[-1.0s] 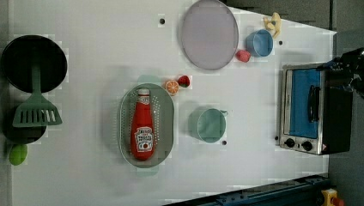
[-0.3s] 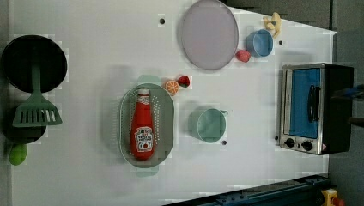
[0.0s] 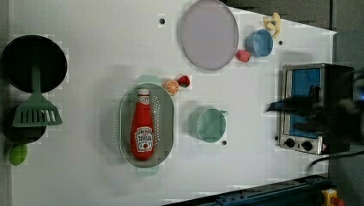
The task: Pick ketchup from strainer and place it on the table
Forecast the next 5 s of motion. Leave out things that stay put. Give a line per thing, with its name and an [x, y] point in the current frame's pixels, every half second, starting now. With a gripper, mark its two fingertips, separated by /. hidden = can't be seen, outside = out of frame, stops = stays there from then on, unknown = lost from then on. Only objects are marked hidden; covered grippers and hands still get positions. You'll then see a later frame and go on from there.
red ketchup bottle: [143, 126] [143, 126] [143, 126] [143, 126] [143, 126] [143, 126] [144, 125] [155, 124] [173, 117] [223, 88] [275, 70]
black robot gripper: [265, 110]/[295, 126] [192, 147]/[223, 155] [154, 151]/[182, 158] [140, 156]/[166, 158] [134, 147]/[161, 148] [129, 139]/[156, 139] [132, 136]/[156, 137] [141, 137]/[166, 139] [156, 128]/[183, 135] [207, 96]/[233, 105] [260, 75]/[285, 84]

